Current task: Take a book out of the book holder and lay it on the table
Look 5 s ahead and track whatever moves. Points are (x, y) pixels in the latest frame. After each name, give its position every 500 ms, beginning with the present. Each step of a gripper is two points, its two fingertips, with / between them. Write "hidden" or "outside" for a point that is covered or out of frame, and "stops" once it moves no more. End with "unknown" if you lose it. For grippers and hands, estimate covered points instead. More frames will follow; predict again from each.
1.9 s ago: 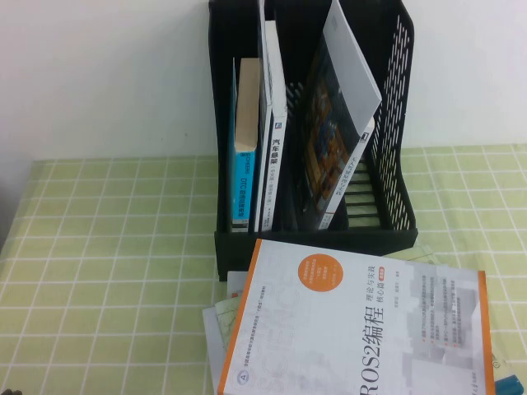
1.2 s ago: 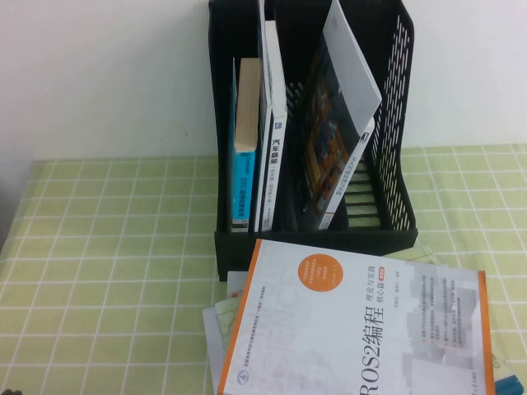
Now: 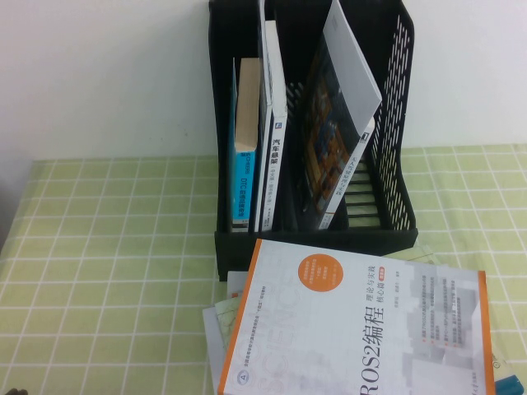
thin booklet with picture cover: (336, 111) (336, 111) (336, 111) (336, 111) (336, 111) (336, 111) (336, 111) (336, 111) (336, 111) (318, 109) (315, 109)
robot's left gripper: (8, 372)/(8, 372) outside outside outside outside (13, 123)/(13, 123) (183, 43)/(183, 43) (356, 10)/(356, 11) (402, 27)/(402, 27) (339, 28)/(339, 28) (332, 27)/(332, 27)
robot's right gripper: outside outside outside outside outside outside (458, 214)/(458, 214) (423, 166)/(438, 164) (405, 194)/(422, 194) (368, 189)/(386, 183) (316, 173)/(338, 167)

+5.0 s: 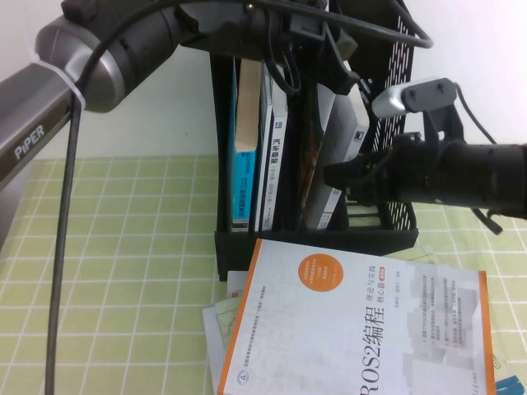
white autonomous-driving book: (336, 137) (334, 136) (361, 77) (349, 125) (395, 163) (393, 227) (392, 291) (391, 317) (387, 325) stops
thin booklet with picture cover: (315, 109) (303, 109) (288, 105) hidden (338, 109) stops
robot's left gripper: (332, 27)/(332, 27) (316, 30)/(316, 30) (205, 27)/(205, 27) (95, 155)/(95, 155) (71, 229)/(71, 229) (74, 237)/(74, 237) (74, 239)/(74, 239) (78, 253)/(78, 253) (80, 280)/(80, 280) outside outside
robot's right gripper: (316, 173)/(338, 167) (314, 141)/(321, 139) outside (365, 82)/(368, 67) (344, 144)/(349, 128) (291, 235)/(291, 221) (302, 270)/(302, 256) (313, 343)/(314, 325) outside/(218, 354) (391, 124)/(391, 124) (507, 281)/(507, 281)

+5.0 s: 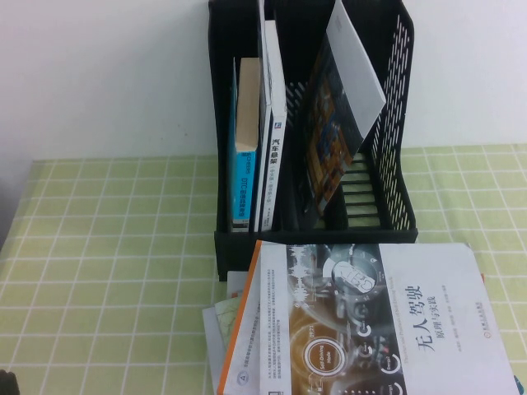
robot's left gripper: outside outside outside outside (10, 357)/(10, 358) outside outside stops
robot's right gripper: (507, 281)/(507, 281) outside outside outside outside outside outside outside outside outside outside

